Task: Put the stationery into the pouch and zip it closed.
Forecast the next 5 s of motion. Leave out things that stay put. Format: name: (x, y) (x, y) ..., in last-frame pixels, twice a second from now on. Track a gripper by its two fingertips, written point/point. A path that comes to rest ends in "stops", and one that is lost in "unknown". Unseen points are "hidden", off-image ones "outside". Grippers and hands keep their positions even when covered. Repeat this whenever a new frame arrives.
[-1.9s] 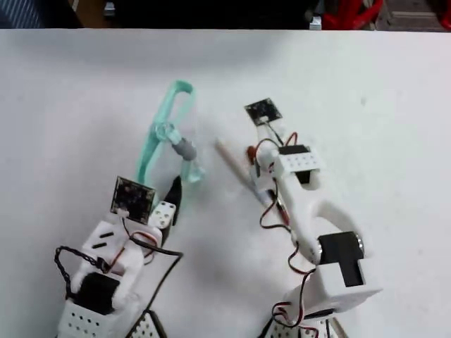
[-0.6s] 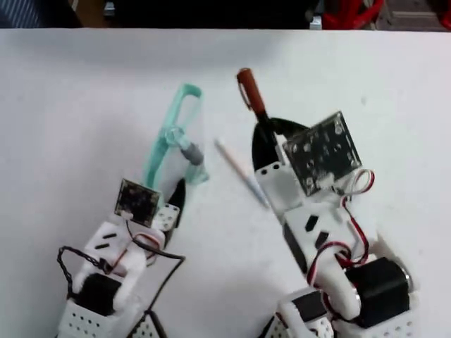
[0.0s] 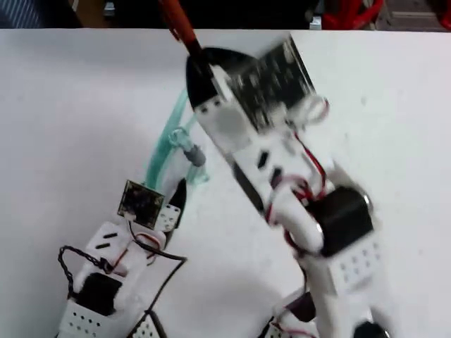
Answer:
translucent mint zipper pouch: (179, 152) (179, 152) (179, 152) (180, 152) (180, 153) (161, 147) (159, 146) (159, 146) (159, 146) (159, 146) (165, 148)
black pen with red cap: (202, 61) (202, 26) (184, 56) (179, 111) hidden (163, 118) (164, 118) (164, 118) (164, 118) (164, 118) (171, 122)
pale pink and lavender pen: (243, 173) (243, 173) hidden hidden hidden (243, 173) (243, 173) hidden (251, 171) (264, 161) (256, 104)
green and white glue stick: (199, 176) (199, 176) (199, 176) hidden (201, 176) (183, 165) (180, 162) (180, 162) (180, 162) (180, 162) (185, 167)
left gripper: (179, 176)/(185, 178) (179, 176)/(185, 178) (179, 176)/(185, 178) (180, 176)/(186, 179) (181, 177)/(187, 179) (162, 172)/(168, 173) (160, 169)/(166, 170) (161, 169)/(166, 170) (161, 169)/(166, 170) (161, 169)/(166, 170) (164, 170)/(171, 172)
right gripper: (189, 56)/(203, 48) (192, 11)/(205, 6) (178, 53)/(189, 51) (178, 106)/(195, 101) (206, 105)/(244, 98) (243, 146)/(274, 137) (237, 164)/(264, 153) (224, 173)/(248, 161) (237, 165)/(249, 159) (255, 150)/(265, 146) (244, 98)/(259, 92)

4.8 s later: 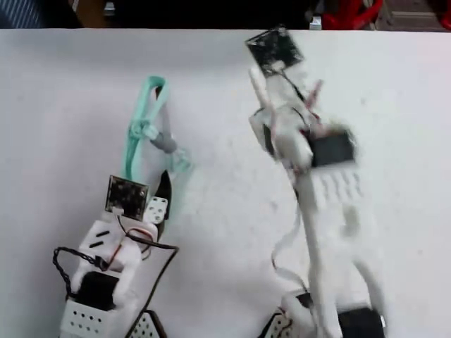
translucent mint zipper pouch: (159, 146) (174, 151) (180, 153) stops
black pen with red cap: (164, 118) (182, 127) (189, 130) (189, 130) (190, 130) hidden (190, 130) hidden hidden hidden hidden
pale pink and lavender pen: (276, 127) (226, 69) hidden hidden hidden hidden hidden hidden hidden hidden hidden
green and white glue stick: (180, 162) (191, 174) (196, 178) (196, 178) (196, 178) hidden hidden hidden hidden hidden hidden
left gripper: (161, 169)/(166, 170) (169, 172)/(177, 174) (173, 173)/(181, 176) (173, 173)/(181, 176) (173, 173)/(181, 176) (173, 173)/(181, 176) (173, 173)/(181, 176) (160, 170)/(183, 178) (163, 163)/(182, 168) (172, 155)/(179, 155) (167, 159)/(173, 160)
right gripper: (266, 120)/(277, 115) (212, 65)/(232, 57) (189, 58)/(212, 49) (186, 81)/(209, 73) (182, 104)/(206, 97) (181, 140)/(205, 127) (178, 158)/(200, 143) (179, 145)/(189, 138) (179, 147)/(186, 142) (178, 153)/(185, 148) (189, 114)/(196, 109)

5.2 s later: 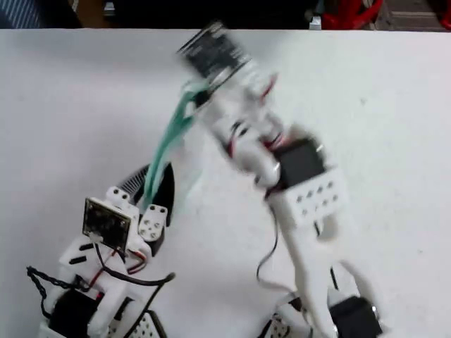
translucent mint zipper pouch: (178, 150) (178, 149) (181, 151) (182, 150) (197, 150) (216, 150) (237, 158) (259, 190) (247, 197) stops
black pen with red cap: hidden hidden hidden hidden hidden hidden (236, 132) (262, 165) (247, 173) (249, 174) (250, 175)
pale pink and lavender pen: hidden hidden hidden hidden hidden hidden (243, 154) (277, 186) (265, 199) stops
yellow-orange pen: hidden hidden hidden hidden hidden hidden (220, 181) (231, 194) (217, 201) stops
green and white glue stick: hidden hidden hidden hidden hidden hidden hidden (224, 177) (210, 183) stops
left gripper: (165, 161)/(171, 162) (165, 160)/(171, 161) (167, 162)/(173, 164) (167, 162)/(172, 164) (165, 167)/(179, 173) (164, 174)/(188, 183) (157, 174)/(189, 185) (134, 156)/(168, 158) (130, 158)/(162, 159) (104, 169)/(125, 170) (79, 181)/(87, 181)
right gripper: (194, 98)/(201, 93) (211, 72)/(218, 68) (212, 85)/(229, 78) (176, 125)/(218, 110) (191, 116)/(226, 104) (220, 95)/(240, 88) (256, 88)/(263, 85) (304, 130)/(311, 129) (293, 148)/(301, 147) (301, 182)/(309, 180) (309, 216)/(316, 212)

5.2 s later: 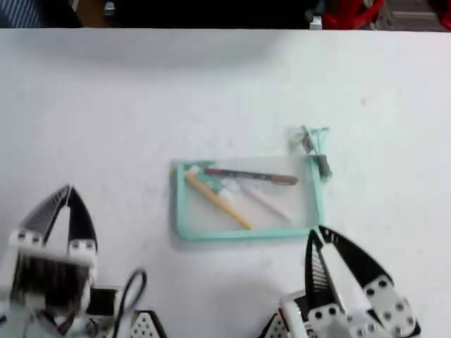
left gripper: (68, 185)/(73, 186) (91, 180)/(96, 181) (115, 186)/(120, 187) (125, 212)/(130, 213) (126, 224)/(131, 225) stops
right gripper: (312, 230)/(319, 225) (294, 203)/(300, 201) (272, 203)/(278, 201) (265, 230)/(271, 227) (265, 242)/(271, 240) stops

